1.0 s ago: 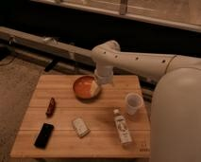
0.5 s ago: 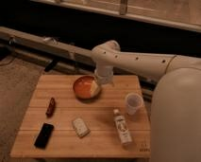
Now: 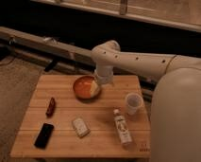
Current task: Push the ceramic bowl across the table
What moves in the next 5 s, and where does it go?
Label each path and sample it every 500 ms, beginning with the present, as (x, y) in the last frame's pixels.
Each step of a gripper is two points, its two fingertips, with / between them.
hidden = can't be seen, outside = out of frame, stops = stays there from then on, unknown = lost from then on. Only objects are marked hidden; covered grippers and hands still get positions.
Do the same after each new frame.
robot's right gripper: (93, 97)/(111, 87) (93, 97)/(111, 87) (93, 97)/(111, 87) (93, 96)/(111, 87) (89, 90)/(105, 81) (86, 86)/(100, 77) (87, 86)/(100, 78) (86, 88)/(99, 80) (85, 91)/(98, 83) (80, 93)/(93, 84) (75, 95)/(87, 85)

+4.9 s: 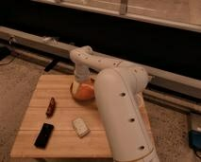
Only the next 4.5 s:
orange ceramic bowl: (84, 89) (84, 89) (84, 89) (83, 90) (81, 92) (76, 95) (72, 98) (70, 100) (68, 102) (65, 104)
robot's right gripper: (76, 95)/(88, 85) (79, 93)/(91, 83) (83, 91)/(96, 83) (83, 93)/(96, 85) (80, 96)/(92, 86) (76, 98)/(88, 88) (72, 101)/(83, 90) (70, 104)/(80, 92) (68, 105)/(78, 93) (67, 107)/(76, 95)

